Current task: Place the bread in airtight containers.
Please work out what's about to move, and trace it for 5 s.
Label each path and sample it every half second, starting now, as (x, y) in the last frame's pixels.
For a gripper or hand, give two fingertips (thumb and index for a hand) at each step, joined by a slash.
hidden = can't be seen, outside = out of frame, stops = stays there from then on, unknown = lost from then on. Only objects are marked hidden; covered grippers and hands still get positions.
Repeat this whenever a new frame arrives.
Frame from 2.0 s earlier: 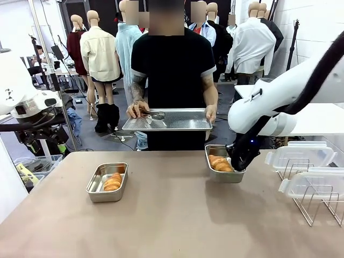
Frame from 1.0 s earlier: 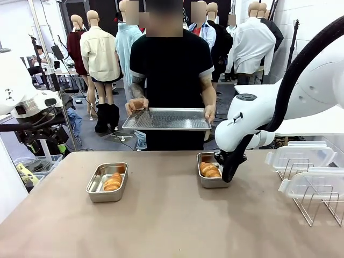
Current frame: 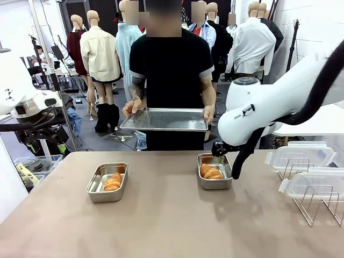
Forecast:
flat metal tray: (164, 119) (165, 119) (165, 119) (179, 117) (197, 115) (224, 110) (268, 110) (296, 110) (301, 114) stops
metal tongs: (139, 116) (140, 115) (140, 115) (153, 114) (169, 114) (206, 110) hidden hidden (305, 118) stops
hand on the left: (134, 112)/(128, 117) (134, 112)/(128, 116) (134, 112)/(128, 116) (146, 111)/(140, 116) (161, 110)/(155, 117) (196, 108)/(192, 116) outside outside (309, 120)/(313, 126) (239, 135)/(238, 140) (168, 149)/(161, 155)
hand on the right: (205, 118)/(206, 124) (206, 118)/(207, 124) (206, 117)/(207, 123) (216, 114)/(215, 119) (229, 110)/(225, 114) (243, 101)/(243, 106) outside outside outside outside (227, 138)/(235, 143)
robot's right gripper: (240, 161)/(218, 162) (254, 153)/(230, 159) (276, 149)/(254, 155) stops

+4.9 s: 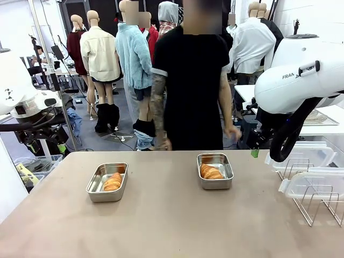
hand on the left: (170, 149)/(163, 155) (161, 149)/(156, 155) (153, 149)/(148, 155) (145, 149)/(141, 155) (153, 150)/(149, 156) (155, 150)/(150, 156) (154, 150)/(150, 156) (153, 150)/(149, 156) (151, 150)/(147, 156) stops
hand on the right: (228, 138)/(236, 142) (222, 142)/(228, 146) (215, 145)/(220, 150) (208, 149)/(212, 155) (211, 149)/(215, 155) (212, 149)/(216, 155) (212, 149)/(216, 155) (212, 150)/(215, 155) stops
robot's right gripper: (276, 149)/(253, 156) (276, 149)/(253, 156) (276, 149)/(253, 156) (281, 148)/(259, 156) (318, 158)/(312, 175) (324, 160)/(325, 177) (325, 162)/(335, 179) (316, 162)/(324, 179) (310, 171)/(317, 186) (309, 173)/(314, 183) (311, 177)/(312, 180)

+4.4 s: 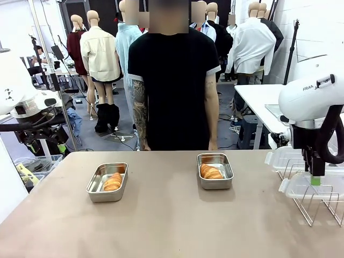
clear plastic lid: (318, 185) (318, 183) (317, 182) (317, 180) (300, 145) (282, 114) (256, 101) (235, 90) (235, 90) (234, 90) (230, 95)
hand on the left: (150, 150)/(146, 156) (150, 150)/(145, 156) (150, 150)/(145, 156) (149, 150)/(145, 156) (150, 150)/(145, 156) (155, 144)/(151, 150) (182, 110)/(180, 118) (205, 82)/(205, 92) (209, 81)/(212, 90) (214, 79)/(219, 88) (212, 81)/(218, 90)
hand on the right: (209, 150)/(213, 155) (209, 150)/(213, 155) (209, 150)/(213, 155) (209, 150)/(213, 155) (209, 150)/(213, 155) (213, 147)/(217, 152) (236, 131)/(235, 138) (252, 117)/(249, 126) (245, 112)/(249, 124) (238, 106)/(249, 121) (232, 106)/(245, 123)
robot's right gripper: (309, 172)/(314, 184) (311, 177)/(313, 181) (310, 175)/(310, 176) (309, 174)/(310, 176) (305, 157)/(305, 158) (267, 98)/(266, 99) (238, 69)/(237, 70) (230, 83)/(229, 83) (230, 83)/(229, 83) (230, 83)/(229, 83) (242, 83)/(238, 87)

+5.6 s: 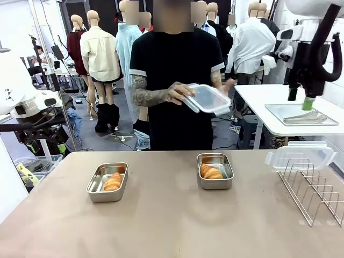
clear plastic lid: (207, 98) (171, 107) (160, 116) (149, 125) (123, 149) (108, 171) (108, 176) stops
hand on the left: (188, 87)/(194, 94) (161, 103)/(156, 113) (151, 112)/(147, 120) (140, 120)/(131, 127) (113, 144)/(101, 150) (97, 166)/(84, 172) (97, 171)/(84, 177) (97, 172)/(86, 178) (98, 172)/(85, 178) (98, 172)/(85, 177) (103, 168)/(91, 175)
hand on the right: (233, 81)/(226, 97) (183, 105)/(180, 113) (171, 113)/(169, 123) (160, 123)/(164, 131) (136, 145)/(144, 152) (120, 166)/(132, 172) (120, 171)/(132, 178) (121, 171)/(133, 178) (120, 172)/(133, 179) (120, 173)/(133, 180) (115, 177)/(124, 186)
robot's right gripper: (291, 102)/(304, 110) (299, 112)/(312, 122) stops

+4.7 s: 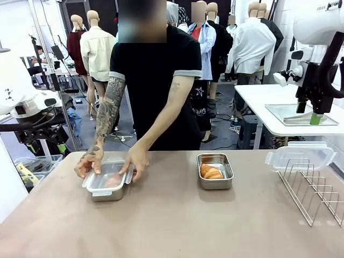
hand on the left: (98, 173)/(84, 177) (106, 166)/(96, 174) (115, 159)/(107, 170) (122, 156)/(116, 165) (129, 153)/(124, 160) (135, 150)/(131, 156) (136, 150)/(132, 156) (135, 150)/(132, 156) (142, 150)/(137, 155) (146, 150)/(142, 155) (150, 149)/(145, 155)
hand on the right: (120, 173)/(133, 180) (112, 179)/(118, 189) (105, 185)/(103, 198) (141, 172)/(142, 182) (177, 159)/(180, 166) (206, 149)/(211, 153) (205, 149)/(209, 154) (200, 149)/(204, 154) (201, 149)/(205, 155) (204, 150)/(208, 155) (206, 150)/(210, 155)
robot's right gripper: (300, 114)/(312, 124) (300, 114)/(312, 124) (300, 114)/(312, 124) (300, 114)/(312, 124) (300, 114)/(312, 124) (300, 114)/(312, 124) (300, 114)/(312, 124) (300, 114)/(312, 124) (305, 126)/(317, 136) (301, 134)/(311, 147) (299, 135)/(308, 148)

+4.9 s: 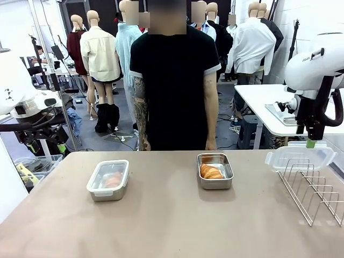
clear plastic lid: (302, 157) (300, 156) (299, 154) (299, 153) (298, 152) (291, 138) (278, 115) (266, 93) (260, 90) (256, 92) (253, 95)
hand on the left: (149, 149)/(145, 155) (150, 149)/(146, 155) (150, 149)/(146, 155) (151, 149)/(146, 155) (151, 149)/(147, 155) (157, 144)/(153, 151) (166, 136)/(164, 143) (175, 128)/(175, 135) (196, 118)/(197, 125) (220, 107)/(222, 113) (232, 101)/(236, 107)
hand on the right: (206, 150)/(210, 155) (207, 150)/(211, 155) (207, 150)/(211, 155) (208, 150)/(212, 155) (208, 150)/(212, 155) (214, 146)/(217, 153) (225, 139)/(224, 148) (236, 132)/(231, 144) (242, 122)/(239, 133) (246, 111)/(248, 122) (248, 106)/(251, 116)
robot's right gripper: (299, 135)/(308, 147) (299, 137)/(307, 148) (296, 140)/(302, 148) (297, 143)/(299, 146) (297, 143)/(298, 144) (298, 140)/(299, 141) (297, 105)/(298, 107) (269, 81)/(270, 84) (255, 85)/(255, 87) (255, 84)/(256, 86) (255, 86)/(256, 90)

